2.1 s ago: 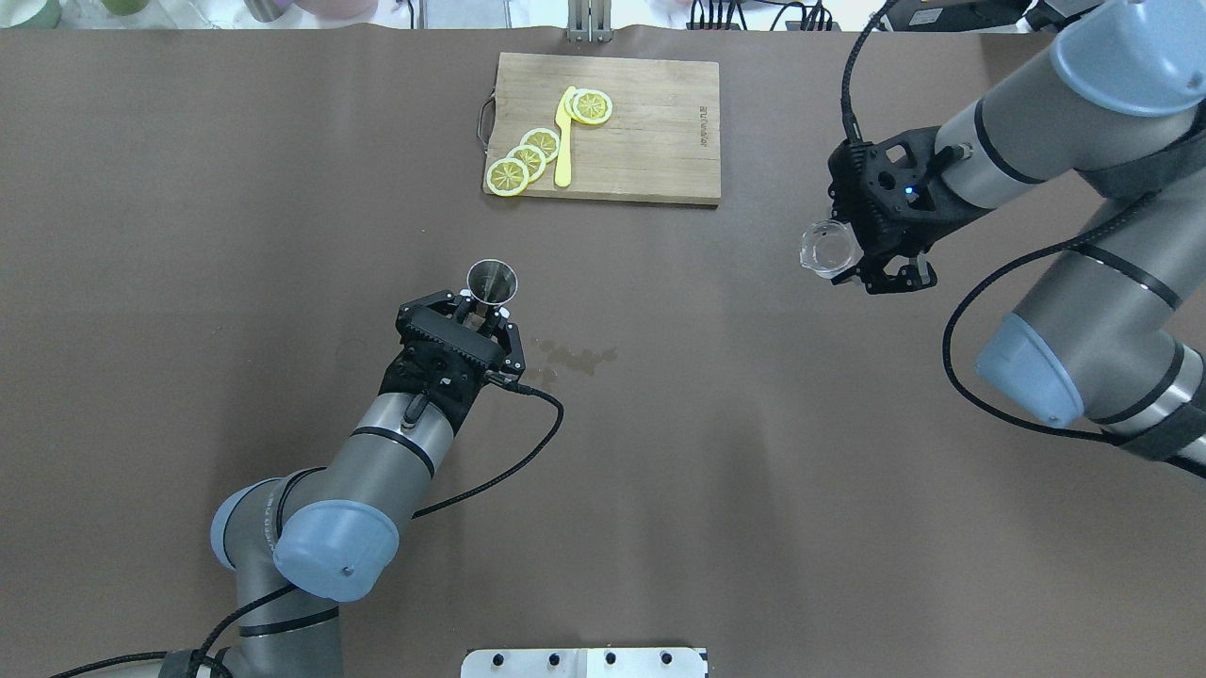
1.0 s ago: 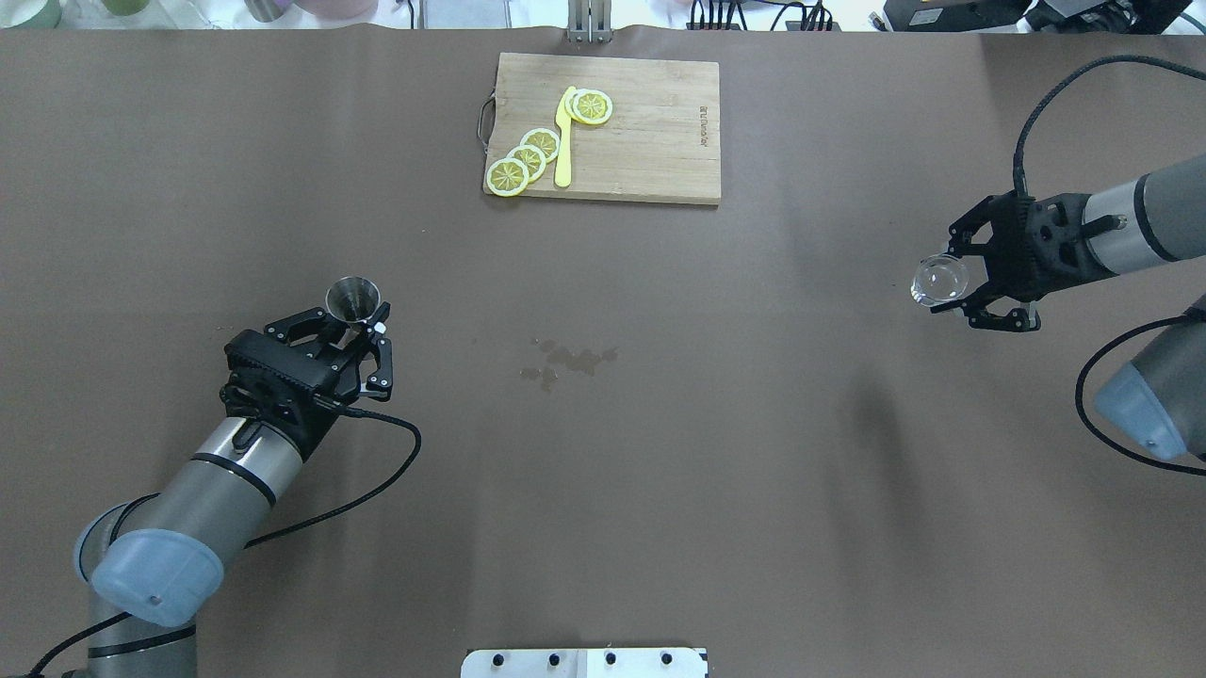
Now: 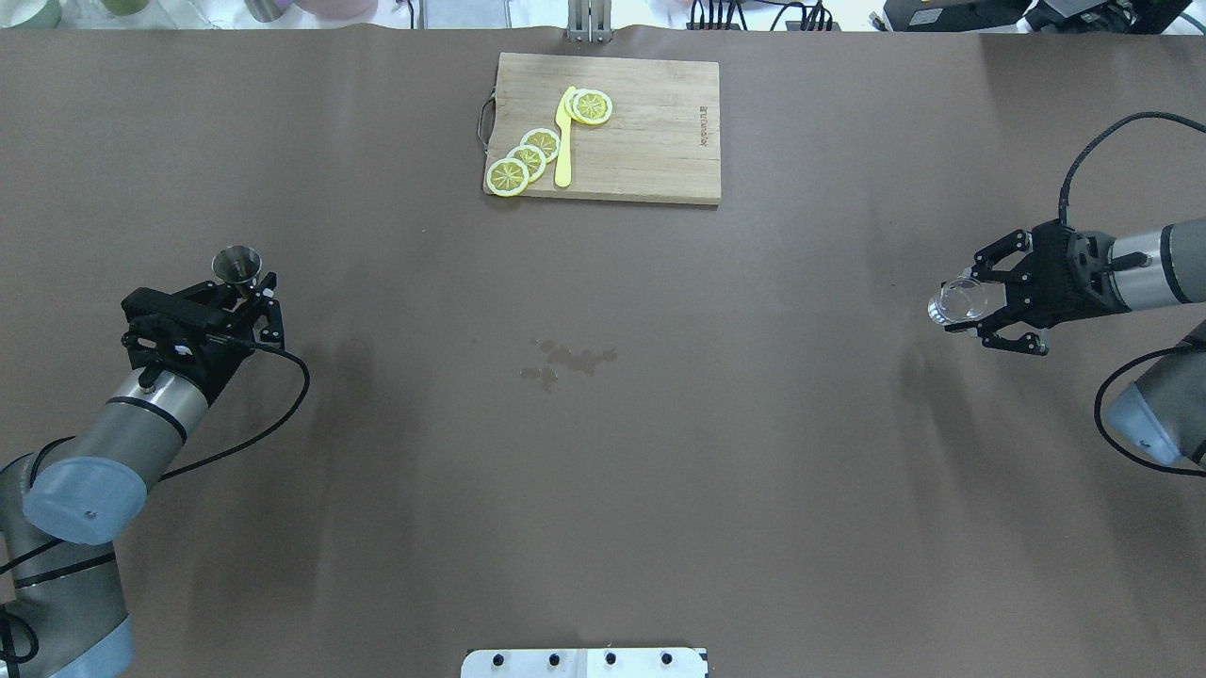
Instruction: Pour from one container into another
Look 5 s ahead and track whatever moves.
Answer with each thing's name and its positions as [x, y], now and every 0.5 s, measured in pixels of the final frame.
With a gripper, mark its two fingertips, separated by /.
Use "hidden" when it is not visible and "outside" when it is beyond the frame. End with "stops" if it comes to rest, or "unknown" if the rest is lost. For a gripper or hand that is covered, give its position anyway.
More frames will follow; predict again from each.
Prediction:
steel jigger: [256, 284] [227, 247] [225, 238] [233, 221] [222, 216] [229, 231] [237, 248] [241, 258] [249, 271] [257, 285] [260, 288]
small clear glass cup: [959, 303] [971, 313] [974, 317] [978, 326] stops
robot's left gripper: [258, 270]/[274, 275] [230, 232]/[246, 236] [238, 232]/[253, 235] [245, 211]/[260, 214] [222, 200]/[238, 202] [232, 215]/[248, 216] [243, 231]/[259, 231] [245, 242]/[261, 241] [254, 257]/[270, 256] [263, 269]/[278, 268] [265, 269]/[280, 268]
robot's right gripper: [946, 326]/[943, 290] [957, 335]/[955, 300] [960, 340]/[960, 305] [963, 346]/[963, 312] [964, 349]/[964, 315] [967, 354]/[967, 320] [968, 355]/[967, 321] [975, 368]/[973, 304] [975, 370]/[973, 305] [998, 366]/[994, 299] [1047, 342]/[1043, 274]

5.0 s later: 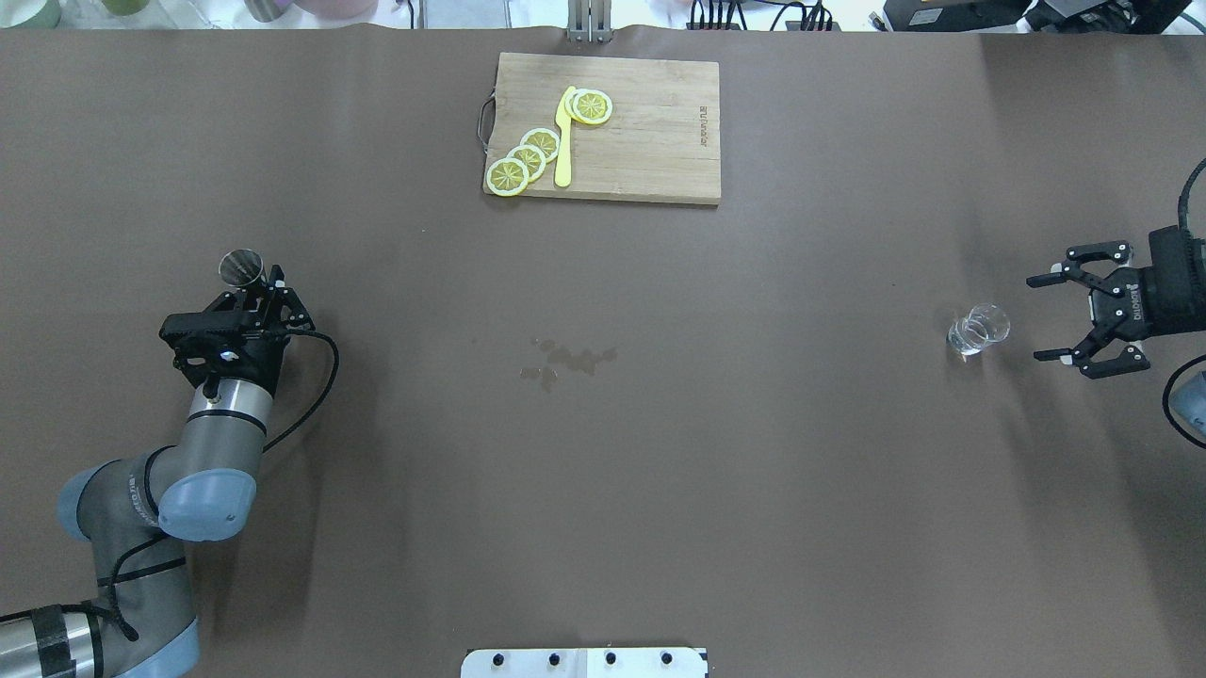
robot's left gripper: [264, 269]/[280, 268] [254, 272]/[291, 270] [232, 283]/[303, 280] [222, 321]/[296, 322] [172, 377]/[251, 387] [143, 415]/[216, 425] [111, 410]/[177, 432] [41, 397]/[103, 411] outside/[37, 399] outside/[7, 396] outside
robot's right gripper: [1044, 346]/[1039, 278] [1070, 279]/[1076, 213] [1093, 159]/[1116, 113] [1118, 51]/[1159, 36] [1154, 60]/outside [1188, 129]/outside outside outside outside stops

